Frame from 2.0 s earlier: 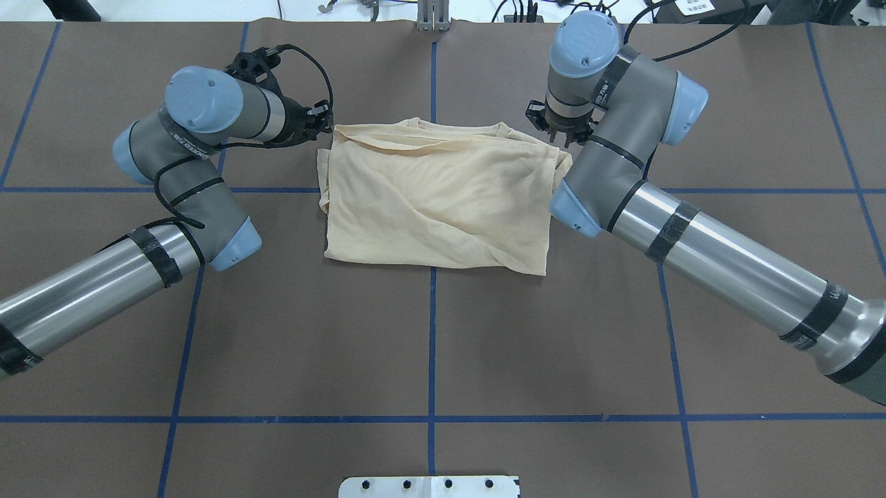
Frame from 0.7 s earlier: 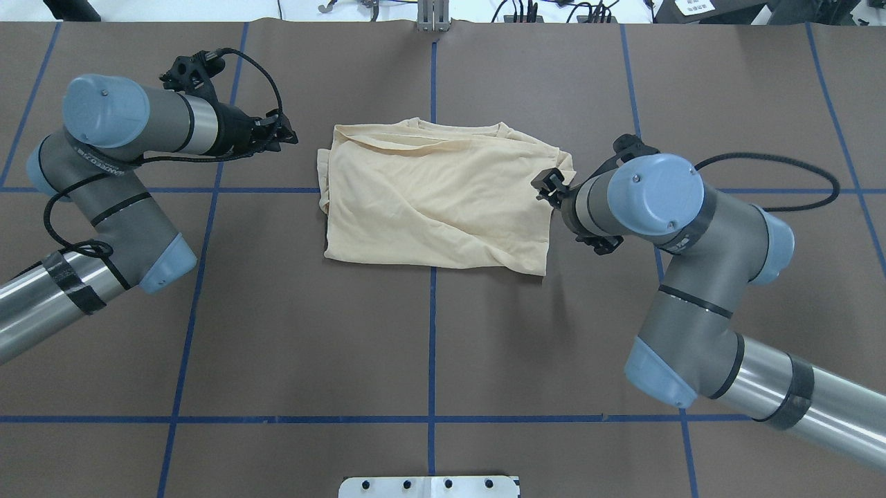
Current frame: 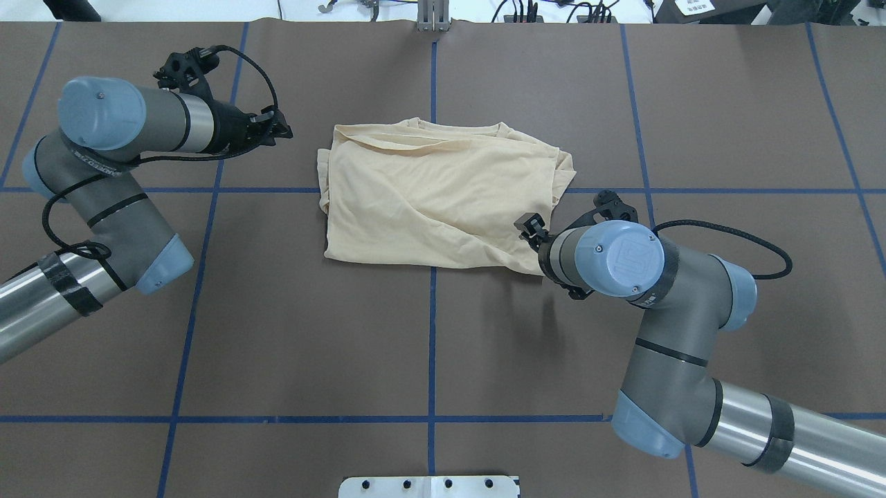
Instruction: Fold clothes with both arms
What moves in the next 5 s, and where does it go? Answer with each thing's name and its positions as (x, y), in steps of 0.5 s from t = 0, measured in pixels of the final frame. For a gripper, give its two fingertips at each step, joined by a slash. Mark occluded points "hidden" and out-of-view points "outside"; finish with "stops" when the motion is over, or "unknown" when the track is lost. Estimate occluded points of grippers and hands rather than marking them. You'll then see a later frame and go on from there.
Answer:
cream shirt: (440, 195) (440, 195) (440, 195) (440, 195) (440, 195) (442, 200) (472, 263) (490, 301) stops
robot's left gripper: (275, 140)/(292, 133) (275, 139)/(291, 132) (273, 139)/(290, 131) (271, 137)/(288, 129) (270, 137)/(286, 130) (270, 139)/(286, 131) (285, 148)/(301, 141) (316, 180)/(333, 168) (341, 279)/(363, 265) (342, 310)/(365, 297) (350, 295)/(370, 285)
robot's right gripper: (525, 235)/(557, 275) (526, 243)/(553, 277) (527, 247)/(552, 276) (529, 249)/(551, 276) (537, 262)/(540, 265) (549, 281)/(550, 282) (551, 406)/(553, 408) (542, 470)/outside (539, 371)/(589, 418) (545, 316)/(594, 359) (542, 314)/(591, 355)

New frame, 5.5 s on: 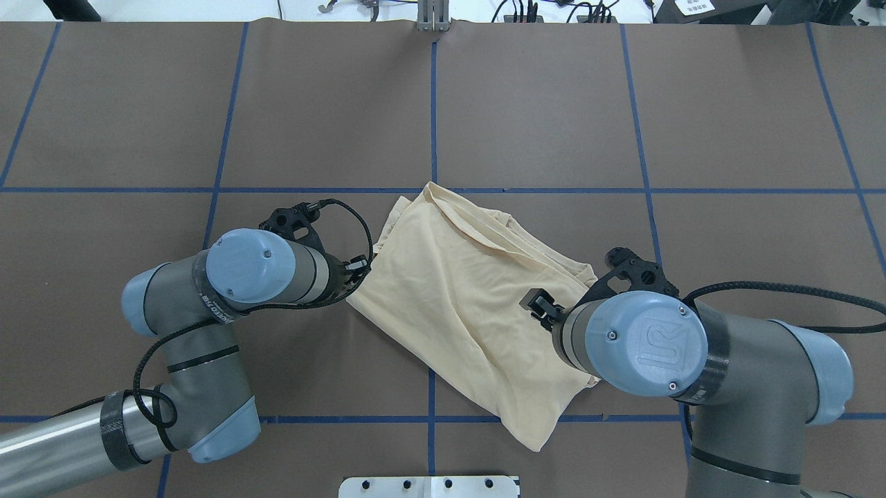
cream shirt: (491, 304) (469, 301) (446, 297) (404, 265) (385, 250) stops
robot's left gripper: (352, 284)/(352, 284) (345, 273)/(345, 273) (303, 206)/(303, 206) (296, 138)/(297, 138) (287, 121)/(309, 117) (272, 125)/(298, 119) stops
robot's right gripper: (539, 314)/(587, 355) (536, 314)/(583, 354) (531, 311)/(578, 351) (531, 306)/(578, 347) (500, 301)/(543, 343) (460, 299)/(486, 349) (439, 307)/(461, 357) (442, 324)/(464, 373) (447, 327)/(469, 376) (448, 328)/(469, 373) (452, 340)/(461, 358)

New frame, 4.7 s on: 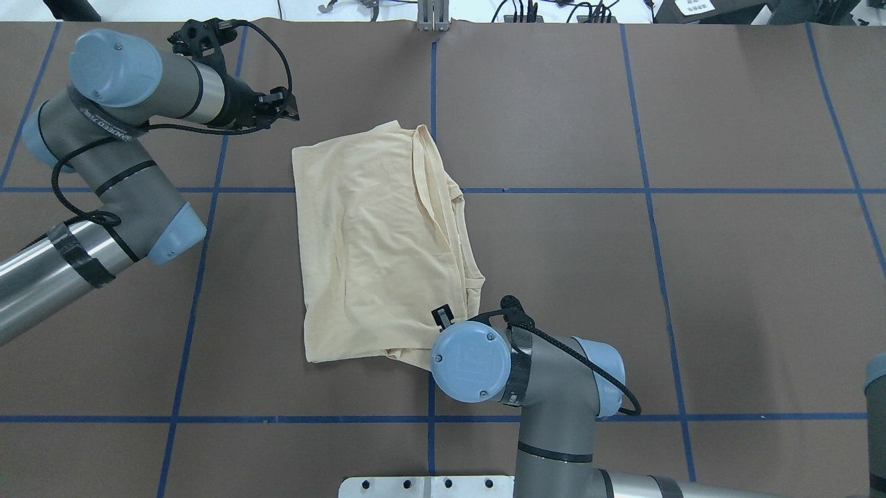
cream shirt: (385, 250) (386, 252) (391, 261) (396, 273) (400, 286) (402, 288) (403, 289) (403, 289) (403, 289) (403, 296) (402, 313)
robot's left gripper: (271, 123)/(298, 116) (266, 125)/(293, 118) (262, 131)/(289, 121) (264, 211)/(289, 193) (296, 361)/(318, 339) (305, 410)/(326, 386) (307, 414)/(328, 390) (321, 414)/(341, 391) (324, 403)/(333, 392) (334, 407)/(335, 406) (343, 441)/(344, 441)
robot's right gripper: (449, 330)/(467, 369) (456, 347)/(457, 350) (463, 350)/(464, 352) (466, 387)/(468, 390) (467, 398)/(468, 401) (471, 398)/(472, 401) (474, 399)/(475, 402) (474, 399)/(475, 401) (474, 398)/(475, 400) (475, 399)/(477, 401) (491, 400)/(492, 402)

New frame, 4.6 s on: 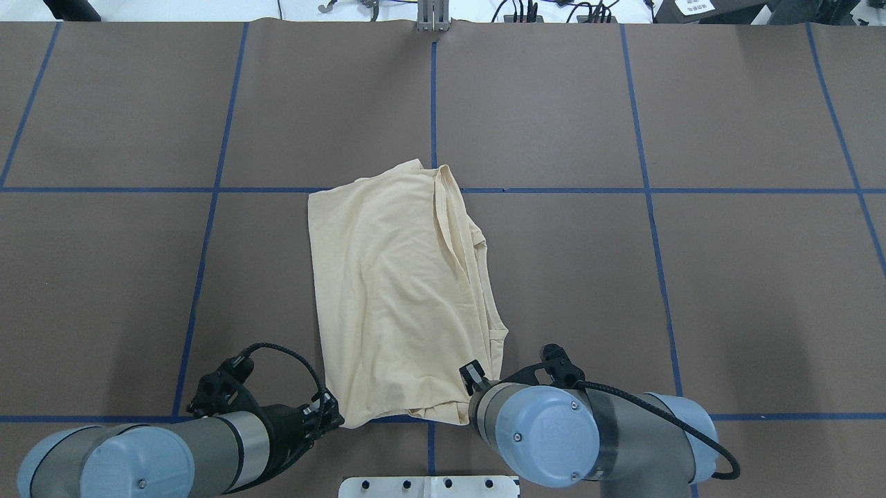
cream shirt: (403, 297) (400, 310) (389, 282) (397, 275) (393, 265) (385, 254) (378, 244) stops
robot's left gripper: (338, 416)/(339, 415) (342, 439)/(342, 438) (317, 364)/(318, 363) (317, 298)/(318, 297) (306, 229)/(307, 228) (297, 214)/(298, 213) (265, 191)/(288, 174) (233, 165)/(274, 144) (142, 151)/(188, 153) outside/(37, 164) outside
robot's right gripper: (478, 401)/(479, 403) (493, 391)/(494, 394) (474, 297)/(475, 300) (444, 233)/(446, 235) (431, 187)/(433, 189) (427, 168)/(435, 178) (433, 115)/(464, 148) (488, 96)/(526, 127) (645, 101)/(690, 123) (811, 134)/(860, 135) outside

